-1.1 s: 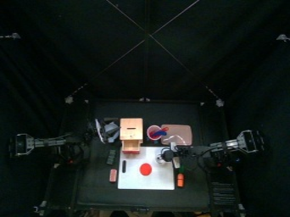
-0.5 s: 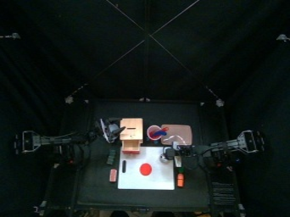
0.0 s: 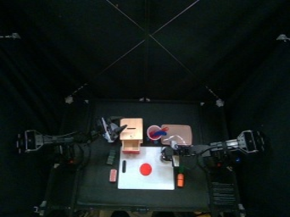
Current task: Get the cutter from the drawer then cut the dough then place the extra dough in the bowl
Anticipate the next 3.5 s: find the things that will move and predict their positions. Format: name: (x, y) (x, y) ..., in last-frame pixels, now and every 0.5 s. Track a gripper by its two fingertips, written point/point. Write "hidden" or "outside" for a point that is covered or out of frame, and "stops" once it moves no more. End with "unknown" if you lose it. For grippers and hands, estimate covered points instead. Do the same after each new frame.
wooden drawer with red front: (131, 146) (131, 146) (131, 146) (131, 146) (131, 143) (131, 140) hidden hidden
left gripper: (127, 125)/(124, 117) (129, 119)/(126, 114) (126, 121)/(124, 118) (129, 122)/(126, 119) stops
right gripper: (164, 161)/(164, 152) (152, 160)/(152, 151) (137, 163)/(137, 155) (131, 162)/(131, 158) (130, 154)/(130, 150) (129, 147)/(129, 144) (128, 146)/(128, 143) (127, 145)/(127, 142)

